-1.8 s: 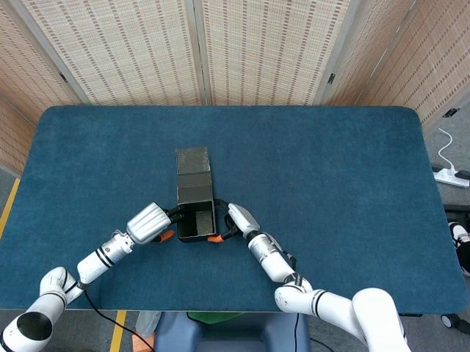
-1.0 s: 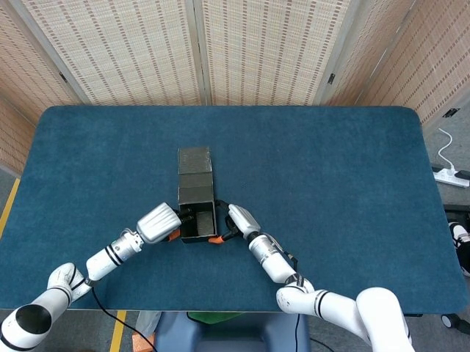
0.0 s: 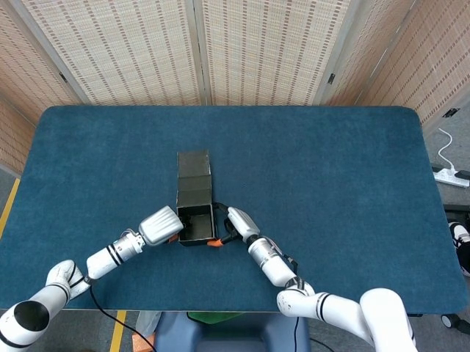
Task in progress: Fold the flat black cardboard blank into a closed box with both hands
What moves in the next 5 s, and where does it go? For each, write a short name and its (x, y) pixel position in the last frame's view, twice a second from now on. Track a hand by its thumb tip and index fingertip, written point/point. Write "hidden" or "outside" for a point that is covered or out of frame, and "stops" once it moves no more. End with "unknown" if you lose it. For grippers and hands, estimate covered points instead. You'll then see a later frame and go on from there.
black cardboard box: (195, 200) (196, 199) (198, 193) (195, 188) (194, 194) (197, 195) (198, 196) (198, 196) (198, 196) (198, 195) (200, 191)
left robot hand: (180, 235)/(189, 221) (178, 231)/(188, 218) (174, 219)/(186, 200) (166, 213)/(182, 185) (161, 210)/(170, 176) (160, 223)/(165, 185) (161, 232)/(162, 192) (168, 235)/(169, 194) (179, 238)/(179, 195) (184, 236)/(181, 194) (187, 233)/(184, 195)
right robot hand: (207, 243)/(212, 204) (206, 241)/(213, 202) (206, 235)/(215, 197) (203, 231)/(212, 194) (206, 242)/(212, 197) (224, 236)/(226, 186) (237, 227)/(238, 175) (242, 220)/(245, 168) (245, 227)/(246, 178) (246, 238)/(245, 192) (246, 240)/(245, 196)

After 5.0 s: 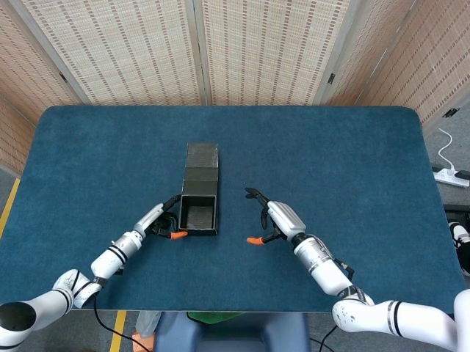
black cardboard box: (200, 191) (197, 185) (204, 185) (212, 202) (202, 220) (194, 223) (191, 222) (192, 222) (193, 216) stops
left robot hand: (187, 233)/(184, 195) (185, 231)/(179, 192) (188, 235)/(183, 194) (194, 241)/(191, 198) (186, 233)/(185, 194) (176, 233)/(182, 191) (165, 232)/(172, 189) (147, 226)/(151, 182) (141, 227)/(144, 182) (142, 229)/(145, 183) (127, 223)/(126, 178)
right robot hand: (246, 240)/(245, 196) (246, 222)/(248, 190) (234, 200)/(236, 174) (204, 186)/(204, 165) (189, 206)/(188, 179) (192, 224)/(185, 183) (193, 229)/(183, 188) (196, 233)/(181, 196) (199, 231)/(184, 207) (200, 228)/(188, 212) (221, 217)/(209, 194)

